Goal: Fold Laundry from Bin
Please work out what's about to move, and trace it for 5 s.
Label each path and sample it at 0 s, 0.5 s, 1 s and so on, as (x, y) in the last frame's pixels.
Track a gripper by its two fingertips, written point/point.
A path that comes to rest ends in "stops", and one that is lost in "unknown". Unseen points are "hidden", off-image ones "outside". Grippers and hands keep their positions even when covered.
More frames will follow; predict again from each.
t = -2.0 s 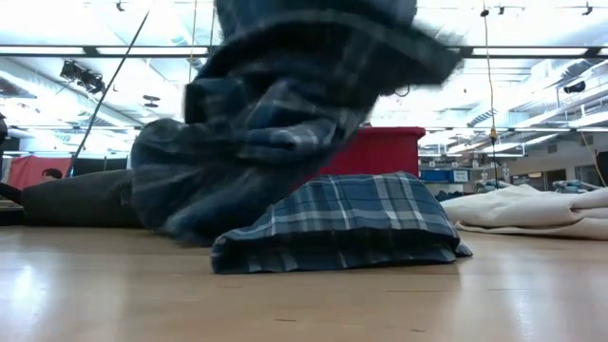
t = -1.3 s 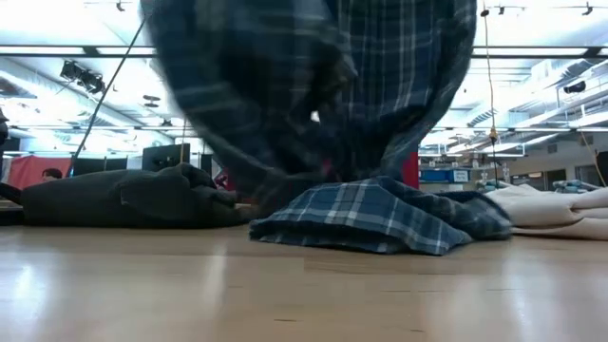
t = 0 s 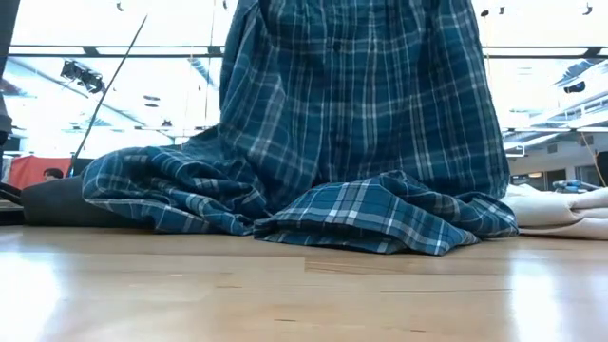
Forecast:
blue plaid pajama pants: (337, 138) (328, 166) (318, 188) (313, 193) (309, 197) (309, 197) (309, 197) (309, 197) (309, 197) (309, 198) (327, 201)
robot's left gripper: outside (256, 40)/(256, 40) (300, 102)/(301, 101) (339, 97)/(341, 95) (327, 111)/(329, 109) (291, 79)/(293, 76) (318, 52)/(318, 51) (304, 130)/(304, 129) (326, 171)/(326, 170) (311, 217)/(312, 216) (309, 101)/(309, 100)
robot's right gripper: outside (412, 51)/(413, 51) (405, 125)/(405, 126) (391, 125)/(391, 125) (428, 163)/(433, 164) (409, 112)/(417, 118) (418, 73)/(419, 74) (460, 101)/(460, 101) (511, 146)/(511, 146) (438, 195)/(438, 195) (433, 258)/(433, 258)

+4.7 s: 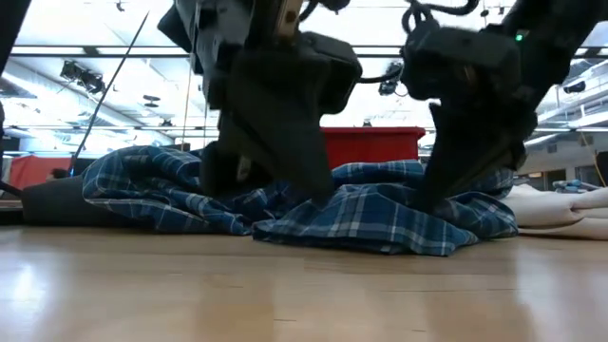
blue plaid pajama pants: (309, 199) (338, 203) (358, 205) (359, 205) (372, 210) (385, 215) stops
robot's left gripper: (328, 180)/(329, 178) (297, 63)/(297, 62) (311, 80)/(312, 79) (320, 75)/(320, 75) (303, 86)/(304, 85) (297, 86)/(297, 86) (270, 97)/(270, 96) (243, 107)/(243, 106) (238, 76)/(239, 76) (173, 87)/(185, 82) (74, 110)/(105, 104)
robot's right gripper: (419, 205)/(419, 205) (589, 286)/(589, 286) outside outside outside outside outside outside (514, 51)/(514, 51) (355, 81)/(356, 85) (339, 111)/(340, 115)

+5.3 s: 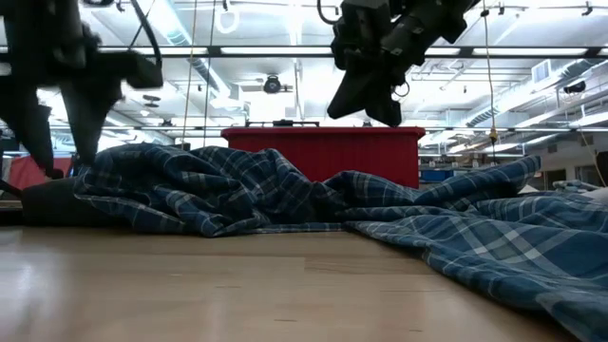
blue plaid pajama pants: (385, 214) (385, 214) (382, 214) (352, 212) (323, 211) (298, 208) (290, 205) (283, 201) (275, 166) (299, 217) (306, 220)
robot's left gripper: (46, 172)/(87, 168) (91, 215)/(128, 206) (143, 216)/(144, 215) outside outside (127, 7)/outside (144, 162)/(124, 146) (76, 218)/(73, 217) outside stops
robot's right gripper: (332, 110)/(333, 114) (333, 109)/(334, 112) (334, 109)/(335, 111) (338, 105)/(339, 106) (352, 117)/(352, 118) (361, 112)/(364, 117) (371, 104)/(374, 109) (378, 102)/(380, 107) (385, 99)/(387, 104) (382, 97)/(384, 102) (341, 101)/(348, 112)

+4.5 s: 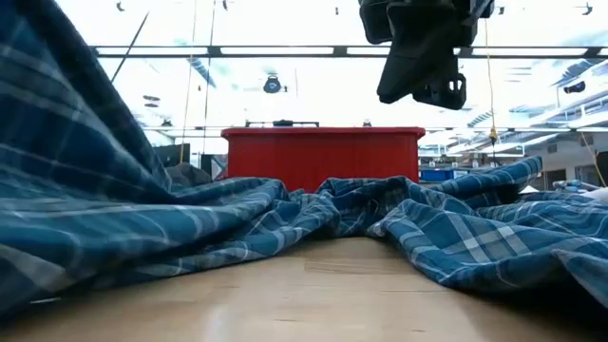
blue plaid pajama pants: (299, 217) (306, 220) (312, 223) (313, 224) (313, 224) (313, 224) (312, 224) (310, 224) (303, 221) (295, 218) (292, 217)
robot's left gripper: outside outside outside outside (105, 161)/(153, 150) (89, 238)/(117, 234) (92, 198)/(93, 198) (95, 172)/(95, 172) (127, 148)/(127, 148) (168, 123)/(168, 123) (170, 115)/(170, 115)
robot's right gripper: (382, 97)/(384, 102) (341, 101)/(348, 112) (314, 99)/(326, 118) (331, 123)/(342, 138) (342, 130)/(351, 143) (359, 145)/(367, 157) (326, 175)/(333, 181) (279, 180)/(296, 192) (282, 191)/(297, 201) (283, 202)/(286, 204) (284, 183)/(287, 186)

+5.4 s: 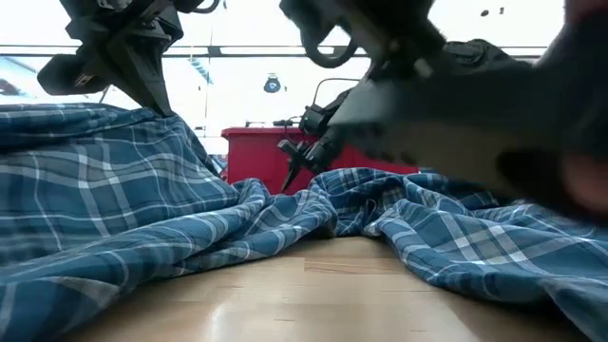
blue plaid pajama pants: (290, 216) (286, 213) (261, 195) (241, 195) (258, 198) (290, 210) (304, 226) (314, 232) (315, 234) (314, 236) (310, 239)
robot's left gripper: (169, 117)/(169, 117) (155, 114)/(155, 114) outside outside outside (463, 67)/(463, 67) (476, 74)/(490, 48) (400, 58)/(429, 14) (328, 138)/(351, 119) (296, 199)/(314, 186) (272, 184)/(287, 174)
robot's right gripper: (281, 187)/(296, 200) (275, 192)/(276, 193) (254, 82)/(254, 82) (277, 100)/(277, 100) (349, 137)/(349, 137) (383, 194)/(383, 194) (389, 178)/(395, 180) (393, 104)/(402, 113) (409, 50)/(418, 69) (439, 152)/(451, 166) (421, 239)/(431, 241)

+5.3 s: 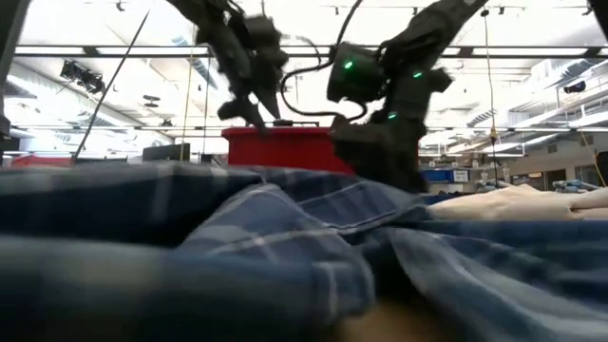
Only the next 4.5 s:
blue plaid pajama pants: (304, 242) (313, 237) (313, 237) (313, 237) (315, 239) (316, 240) (318, 242) (318, 242) (318, 242) (326, 251)
robot's left gripper: (268, 131)/(280, 118) (262, 72)/(273, 53) (253, 46)/(265, 19) (178, 32)/outside outside/(38, 8) (152, 187)/(234, 102) (137, 222)/(181, 185) (225, 55)/outside (174, 206)/(249, 166) (171, 290)/(213, 285)
robot's right gripper: (365, 234)/(377, 238) (347, 185)/(357, 190) (364, 105)/(377, 121) (409, 17)/(415, 50) outside outside outside outside outside outside

